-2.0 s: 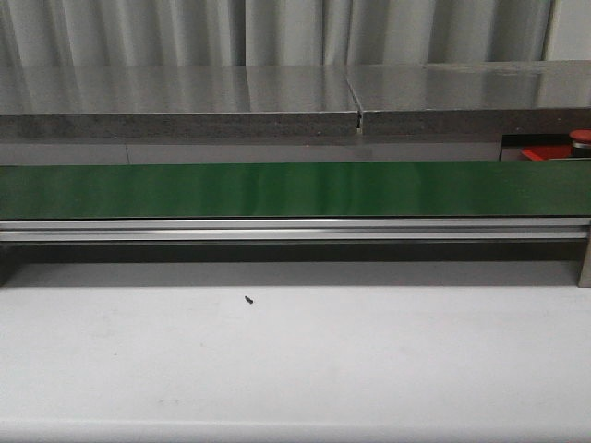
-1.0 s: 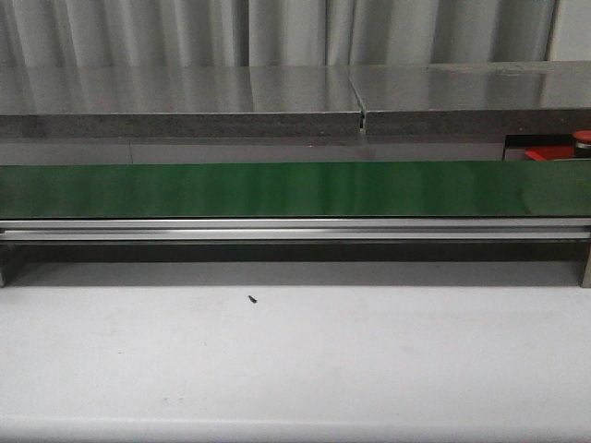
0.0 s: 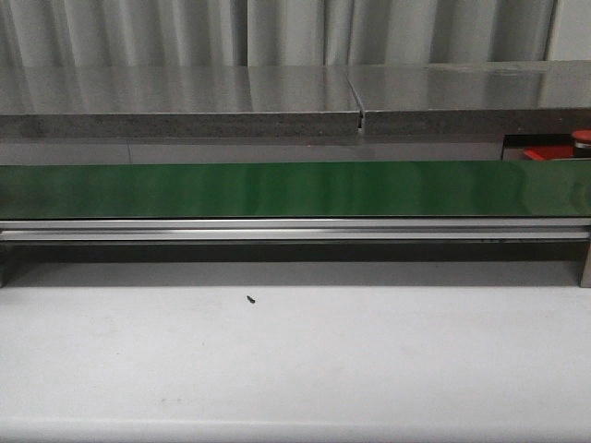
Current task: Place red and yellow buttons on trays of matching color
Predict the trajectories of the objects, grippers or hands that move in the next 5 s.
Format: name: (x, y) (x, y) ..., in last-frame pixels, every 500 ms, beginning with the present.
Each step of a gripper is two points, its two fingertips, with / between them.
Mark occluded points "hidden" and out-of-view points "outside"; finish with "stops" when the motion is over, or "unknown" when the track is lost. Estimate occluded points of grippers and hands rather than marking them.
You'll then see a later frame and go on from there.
red push button: hidden (0, 159) (6, 157) (30, 156) (59, 156) (91, 156) (128, 155) (164, 155) (196, 155) (227, 155) (261, 155)

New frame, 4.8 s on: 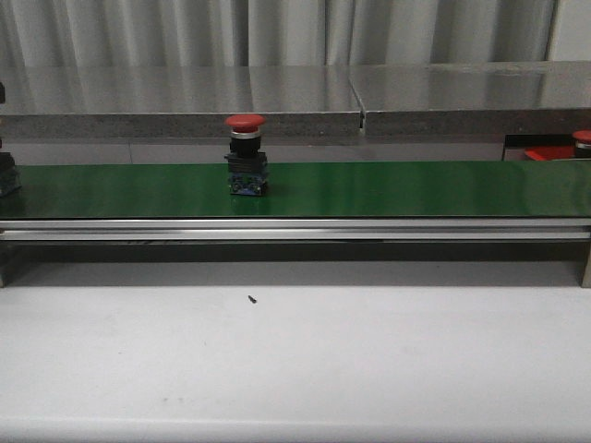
red push button: (247, 155) (283, 155) (316, 154) (349, 154) (382, 154) (404, 154) hidden hidden hidden hidden hidden
yellow push button: (3, 161) (25, 157) (55, 157) (88, 156) (120, 156) (153, 156) (186, 155) (219, 155) (252, 155) (286, 155) (319, 154)
robot's right gripper: outside outside outside (526, 117)/(589, 109) (409, 131)/(458, 127) (402, 153)/(429, 151) (545, 75)/(576, 75) outside outside outside outside

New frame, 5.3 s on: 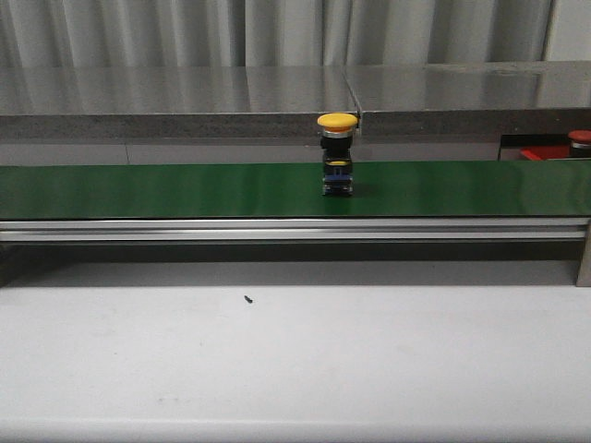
yellow push button: (337, 154) (371, 154) (405, 154) (439, 153) (471, 153) hidden hidden hidden hidden hidden hidden
robot's right gripper: outside outside outside (511, 116)/(570, 112) (488, 147)/(544, 144) (479, 152)/(515, 151) (558, 106)/outside outside outside outside outside

